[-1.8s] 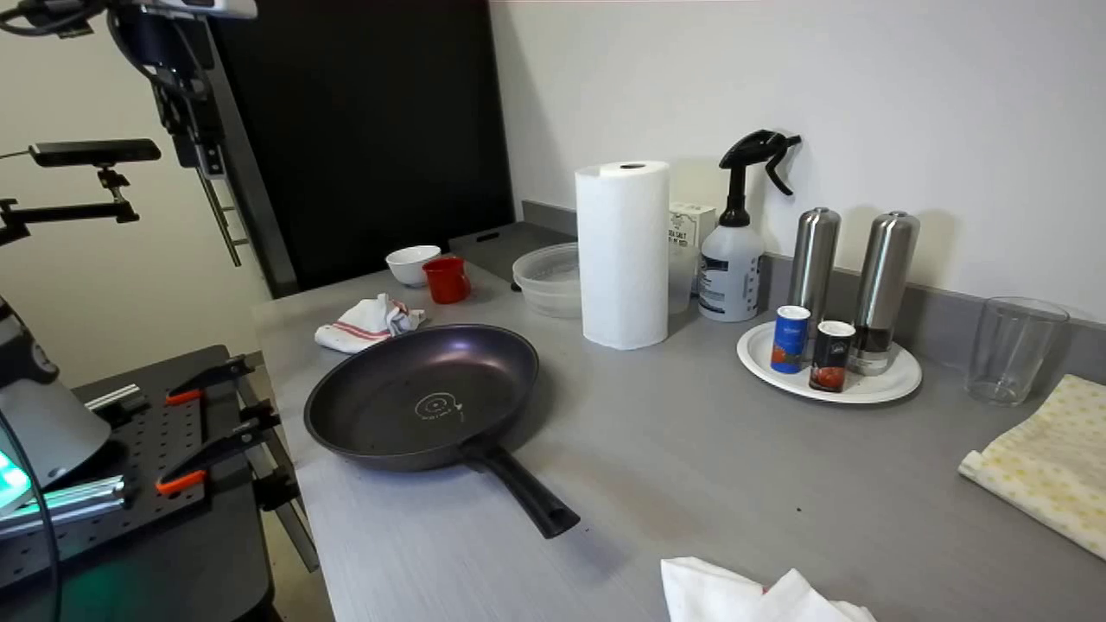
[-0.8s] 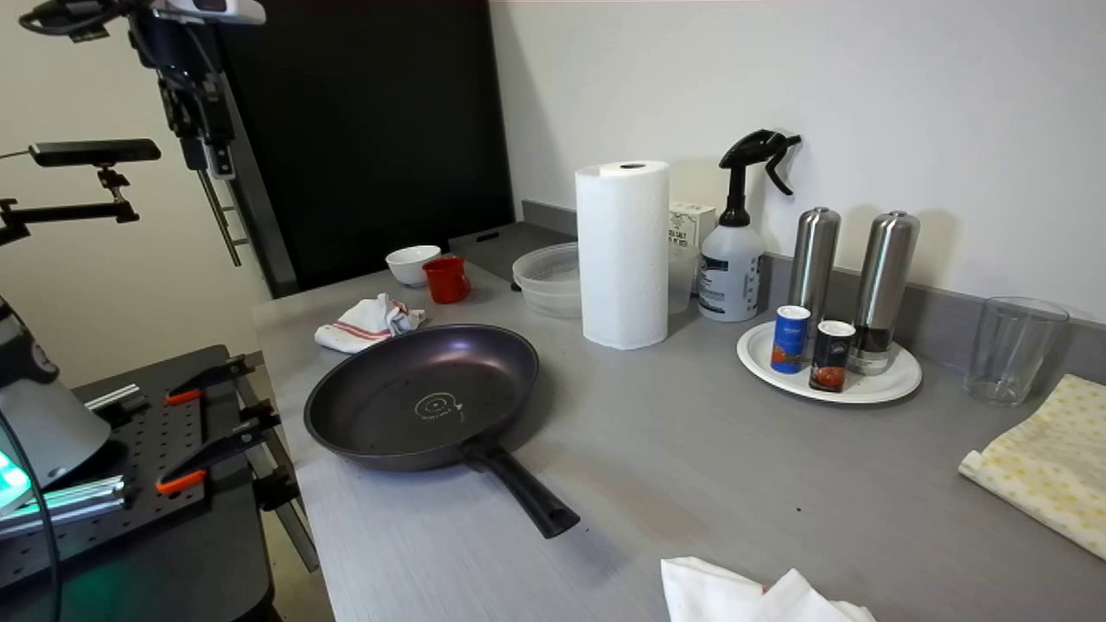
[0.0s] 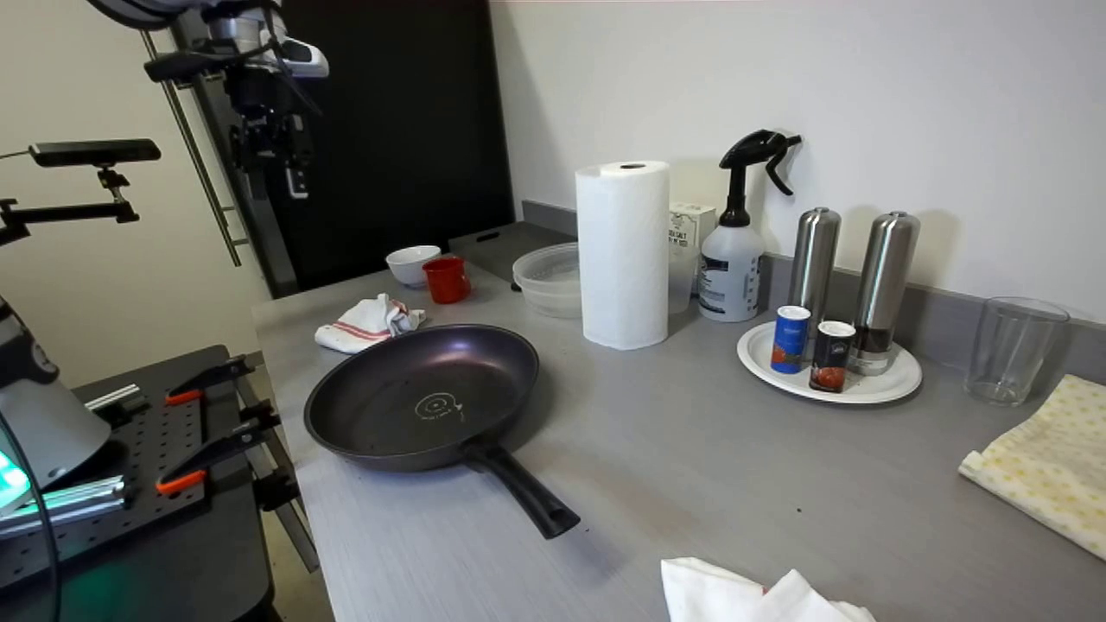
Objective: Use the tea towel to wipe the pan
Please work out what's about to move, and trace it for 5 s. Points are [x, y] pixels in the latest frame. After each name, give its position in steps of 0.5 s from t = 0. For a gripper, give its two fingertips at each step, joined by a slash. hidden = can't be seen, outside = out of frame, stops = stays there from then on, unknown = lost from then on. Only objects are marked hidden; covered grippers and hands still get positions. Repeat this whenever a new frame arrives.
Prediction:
gripper: [300, 197]/[263, 200] [352, 207]/[306, 215] [384, 226]/[335, 232] [393, 249]/[343, 253] [402, 274]/[353, 279] [419, 284]/[373, 290] [438, 295]/[395, 301] [436, 296]/[393, 303] [420, 286]/[376, 295] [409, 288]/[363, 296] [404, 304]/[357, 311]

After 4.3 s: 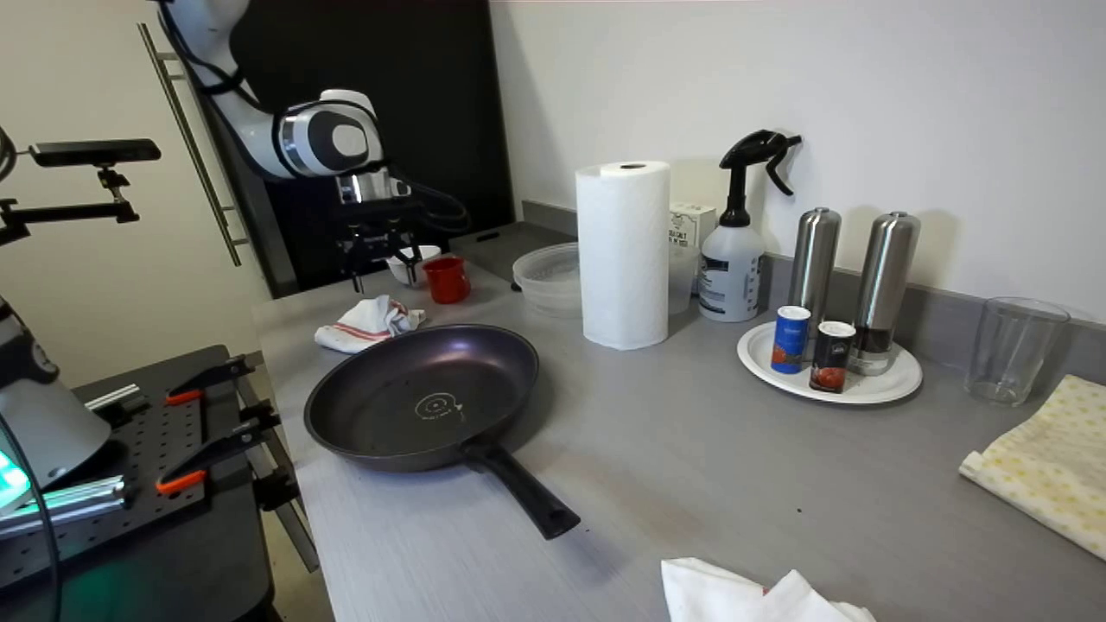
white tea towel with red stripes: [368, 325] [368, 325] [368, 325] [368, 325] [368, 325] [382, 305] [395, 286] [419, 262] [443, 249] [447, 267] [443, 302]
gripper: [412, 284]/[367, 293] [404, 299]/[357, 307] [407, 308]/[360, 315] [412, 313]/[369, 319] [405, 319]/[389, 321] [399, 317]/[394, 318] [394, 280]/[388, 281] [417, 232]/[411, 232] [434, 222]/[428, 221] [429, 239]/[424, 237] [417, 274]/[413, 271]

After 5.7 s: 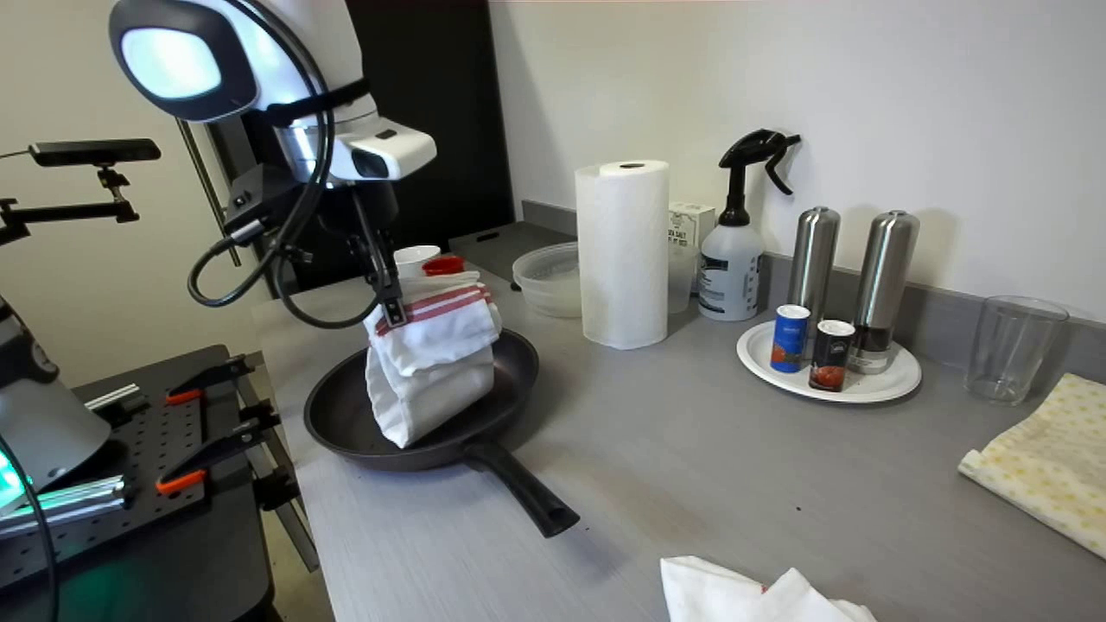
white tea towel with red stripes: [432, 356] [439, 374] [451, 376] [456, 373] [456, 370] [455, 367] [457, 369] [464, 385] [473, 408] [473, 420] [463, 445]
black frying pan: [430, 406] [430, 406] [430, 406] [430, 406] [430, 405] [430, 402] [431, 405] [431, 425] [429, 454] stops
gripper: [400, 325]/[398, 320] [413, 346]/[411, 342] [434, 351]/[432, 347] [440, 346]/[437, 342] [441, 352]/[438, 349] [447, 355]/[443, 352] [449, 358]/[445, 354] [460, 379]/[457, 374] [470, 404]/[468, 398] [473, 412]/[471, 406] [470, 448]/[470, 441]

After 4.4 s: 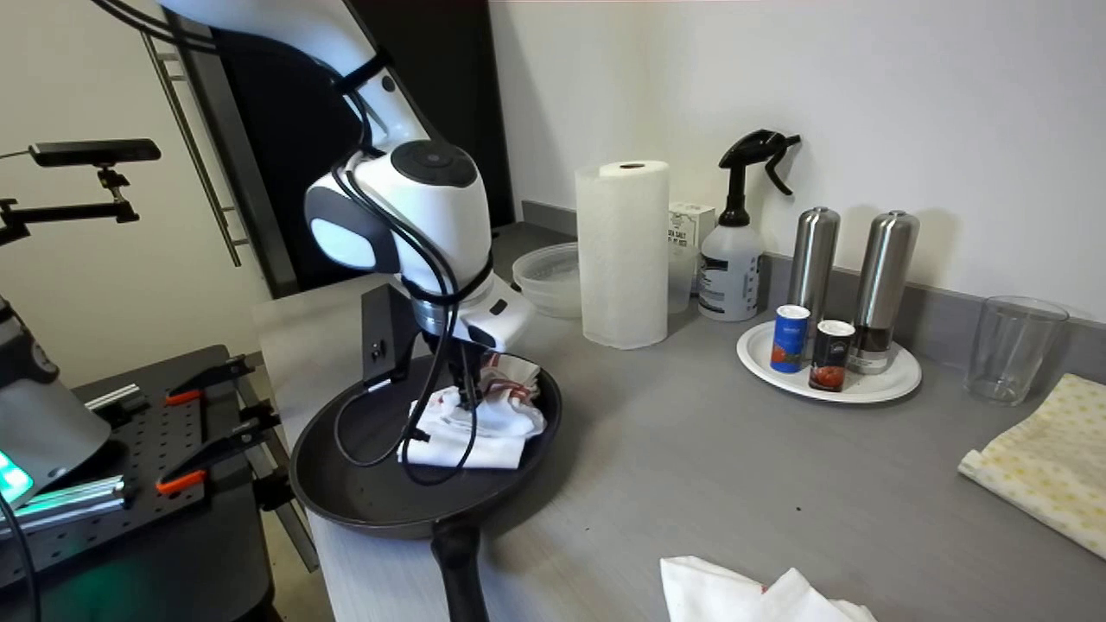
white tea towel with red stripes: [475, 415] [465, 440] [454, 465] [451, 421] [443, 391] [441, 371] [438, 355] [443, 357] [452, 369] [461, 384] [458, 379]
black frying pan: [429, 458] [429, 458] [429, 458] [429, 454] [429, 441] [430, 419] [429, 399] stops
gripper: [471, 408]/[470, 402] [472, 440]/[472, 433] [466, 456]/[466, 449] [450, 402]/[448, 396] [439, 378]/[436, 373] [433, 352]/[430, 348] [427, 336]/[424, 332] [434, 350]/[431, 346] [454, 384]/[451, 379] [462, 411]/[461, 405] [453, 395]/[451, 389]

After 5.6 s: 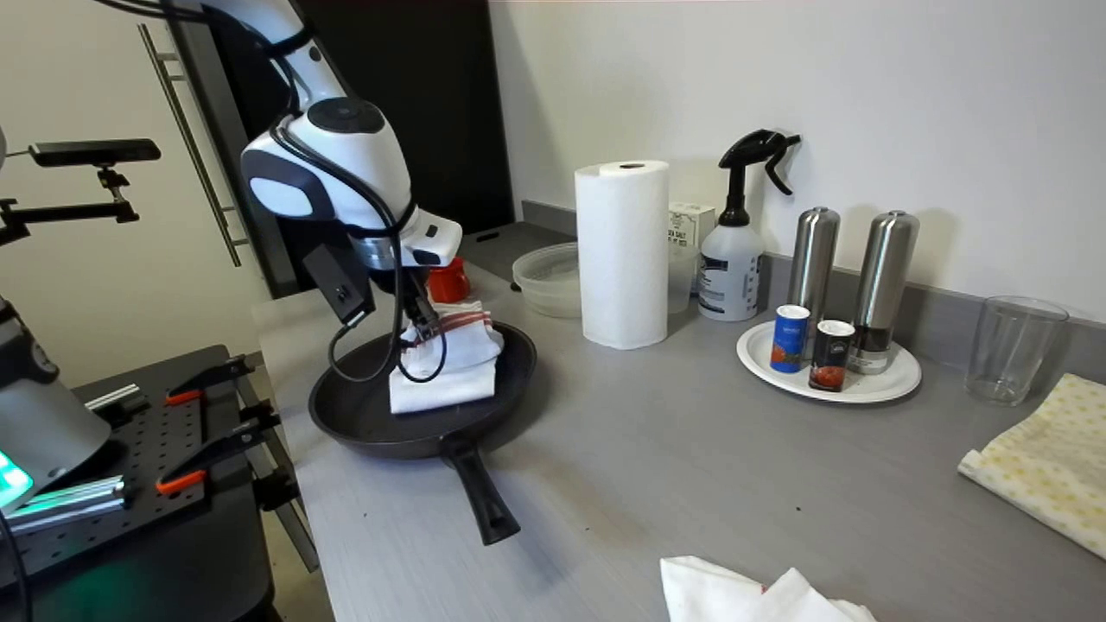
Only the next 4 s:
white tea towel with red stripes: [446, 361] [459, 309] [435, 282] [402, 264] [349, 276] [336, 275] [351, 287] [357, 307] [352, 328]
gripper: [428, 337]/[425, 333] [446, 280]/[442, 277] [430, 233]/[426, 232] [382, 235]/[377, 235] [327, 241]/[322, 240] [323, 241]/[318, 241] [341, 254]/[335, 254] [351, 270]/[344, 269] [368, 264]/[336, 261]

